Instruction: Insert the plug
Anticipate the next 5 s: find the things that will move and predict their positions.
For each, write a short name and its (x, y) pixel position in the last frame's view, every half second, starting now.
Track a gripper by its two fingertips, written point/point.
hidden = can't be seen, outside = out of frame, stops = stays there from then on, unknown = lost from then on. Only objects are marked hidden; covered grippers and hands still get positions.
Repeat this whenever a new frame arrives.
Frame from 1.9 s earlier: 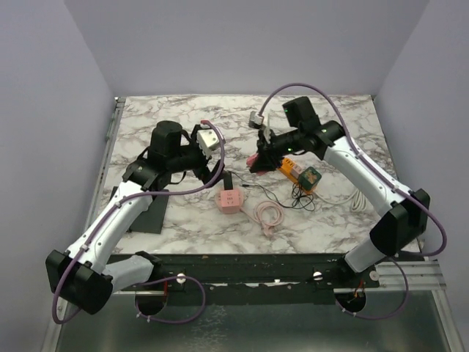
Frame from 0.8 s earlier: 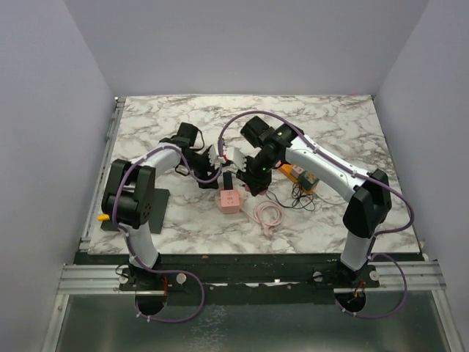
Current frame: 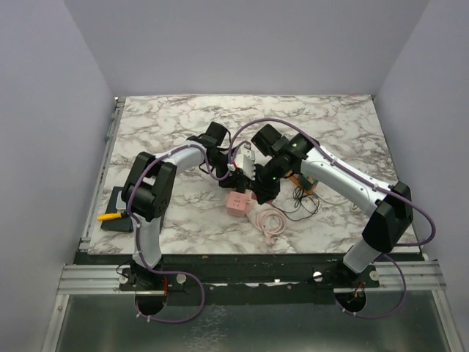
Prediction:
pink plug adapter: (262, 198) (250, 195) (239, 193) (237, 194) (238, 195) (238, 196) (238, 196) stops
robot's left gripper: (235, 172)/(237, 187) (214, 146)/(223, 164) (175, 137)/(192, 147) (171, 148)/(189, 156) (171, 150)/(189, 158) (170, 152)/(188, 160) (169, 152)/(187, 160) stops
robot's right gripper: (258, 202)/(258, 198) (246, 195)/(247, 191) (235, 196)/(235, 192) (236, 198)/(236, 195) (237, 199)/(238, 195) (237, 200)/(237, 196) (236, 201)/(236, 198) stops

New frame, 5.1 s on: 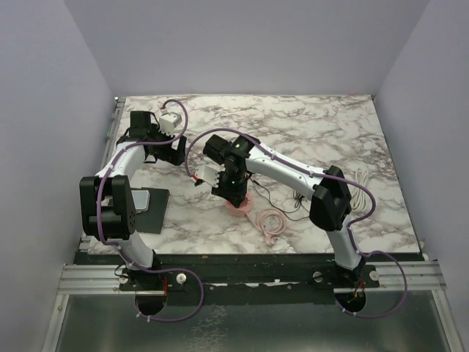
pink plug adapter: (238, 200) (237, 186) (235, 175) (227, 175) (223, 175) (222, 176) (222, 178) (222, 180) (222, 179) (227, 181) (243, 186)
robot's left gripper: (167, 150)/(185, 158) (175, 146)/(191, 155) (197, 138)/(206, 155) (216, 149)/(222, 168) (223, 165)/(225, 185) (223, 168)/(224, 189) (223, 169)/(224, 190) (222, 168)/(223, 191) (222, 170)/(222, 193) (221, 169)/(222, 192) (219, 161)/(222, 185)
robot's right gripper: (237, 205)/(237, 201) (232, 193)/(232, 189) (229, 182)/(229, 178) (220, 186)/(218, 182) (217, 183)/(215, 179) (217, 184)/(215, 180) (217, 187)/(215, 183) (217, 188)/(215, 184) (216, 186)/(215, 182) (223, 189)/(222, 185) (241, 192)/(241, 188)

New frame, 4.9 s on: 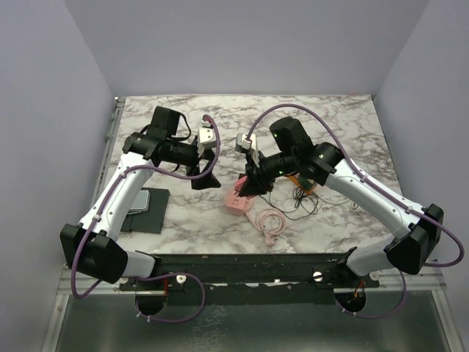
pink plug adapter: (244, 187) (239, 176) (231, 178) (231, 178) (232, 178) (236, 186) (237, 186) (237, 184) (238, 182) (241, 181) (241, 179)
robot's left gripper: (218, 160)/(221, 185) (222, 175)/(224, 196) (225, 176)/(226, 195) (227, 179)/(227, 190) (227, 182)/(227, 187) (228, 173)/(228, 188) (229, 179)/(229, 185) (230, 183)/(230, 183) (231, 180)/(231, 181) (216, 169)/(223, 189) (199, 185)/(201, 209)
robot's right gripper: (239, 193)/(240, 189) (232, 182)/(234, 178) (224, 185)/(225, 181) (224, 185)/(224, 181) (225, 183)/(226, 179) (231, 194)/(232, 190) (227, 191)/(227, 187) (229, 195)/(229, 188) (228, 190)/(228, 186) (234, 185)/(235, 180) (238, 186)/(239, 182)

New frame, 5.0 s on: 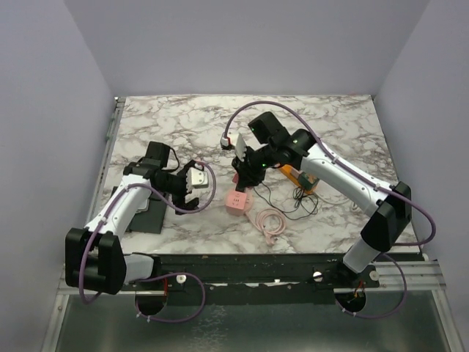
pink plug adapter: (241, 179) (241, 175) (240, 182) (239, 188) (239, 192) (238, 194) stops
robot's left gripper: (199, 185)/(200, 209) (211, 199)/(203, 219) (226, 199)/(217, 211) (228, 203)/(225, 207) (229, 206)/(226, 209) (229, 206)/(227, 209) stops
robot's right gripper: (238, 186)/(239, 182) (238, 182)/(240, 178) (237, 187)/(238, 183) (236, 194)/(237, 190) (236, 197)/(237, 193) stops

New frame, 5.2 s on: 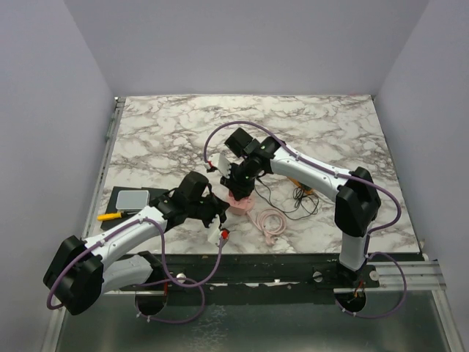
pink plug adapter: (239, 196) (240, 196) (240, 196) (240, 196) (240, 196) (240, 196) (240, 197) (240, 199) (241, 201) (244, 197) (244, 187)
robot's left gripper: (229, 207)/(229, 207) (229, 207)/(229, 207) (229, 206)/(229, 206) (229, 206)/(229, 206) (229, 206)/(229, 206) (230, 206)/(230, 206) (230, 205)/(230, 205) (229, 204)/(229, 204) (229, 202)/(229, 202) (228, 183)/(224, 198) (230, 164)/(235, 193)
robot's right gripper: (235, 199)/(236, 195) (236, 199)/(236, 195) (236, 199)/(236, 195) (236, 199)/(236, 195) (235, 199)/(236, 195) (236, 198)/(237, 194) (236, 198)/(237, 194) (236, 199)/(237, 195) (235, 202)/(236, 198) (245, 196)/(247, 192) (237, 195)/(238, 190)

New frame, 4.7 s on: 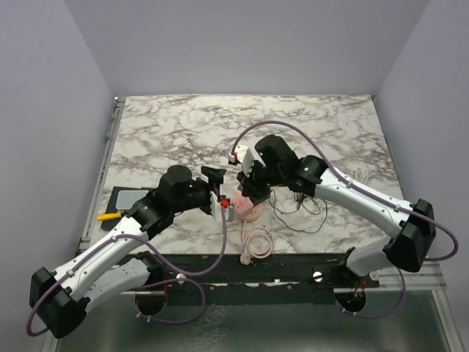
robot's left gripper: (227, 172)/(226, 195) (234, 169)/(239, 199) (238, 185)/(239, 204) (240, 188)/(240, 201) (240, 189)/(239, 201) (237, 195)/(236, 203) (225, 166)/(229, 197) (223, 199)/(219, 217) (227, 204)/(223, 212) (232, 206)/(228, 213) (235, 203)/(231, 209)
robot's right gripper: (242, 193)/(244, 189) (237, 193)/(238, 189) (231, 193)/(232, 188) (233, 196)/(234, 191) (235, 197)/(235, 192) (240, 195)/(240, 190) (238, 182)/(239, 178) (249, 178)/(252, 176) (242, 192)/(245, 190) (242, 191)/(245, 190) (243, 197)/(246, 195)

